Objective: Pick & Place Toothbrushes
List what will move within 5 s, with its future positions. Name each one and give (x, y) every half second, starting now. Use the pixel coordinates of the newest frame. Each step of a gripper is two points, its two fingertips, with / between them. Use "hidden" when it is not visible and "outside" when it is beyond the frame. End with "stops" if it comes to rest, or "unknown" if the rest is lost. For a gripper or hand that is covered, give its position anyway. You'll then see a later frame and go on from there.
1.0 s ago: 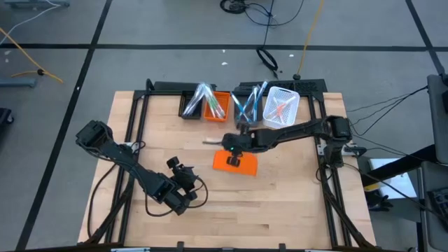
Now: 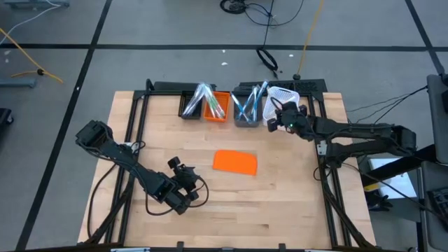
wrapped toothbrush: (279, 122) (279, 118) (279, 113) (279, 110) stops
robot's left gripper: (195, 167)/(199, 175) (195, 167)/(199, 175) (195, 168)/(199, 175) (196, 168)/(200, 175) (197, 166)/(201, 174) (188, 152)/(194, 159) (190, 146)/(195, 154) (186, 142)/(189, 149) (182, 145)/(184, 153) stops
robot's right gripper: (276, 111)/(276, 111) (284, 104)/(285, 103) (286, 106)/(287, 106) (283, 108)/(286, 107) (270, 106)/(276, 104) (262, 120)/(265, 116) (264, 135)/(266, 131) (271, 143)/(272, 139) (273, 151)/(274, 147) (274, 157)/(275, 153) (274, 157)/(275, 153)

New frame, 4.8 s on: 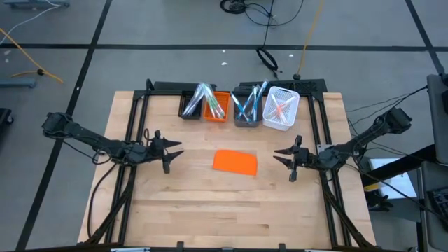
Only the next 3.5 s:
robot's right gripper: (274, 157)/(275, 153) (278, 146)/(279, 142) (291, 129)/(292, 126) stops

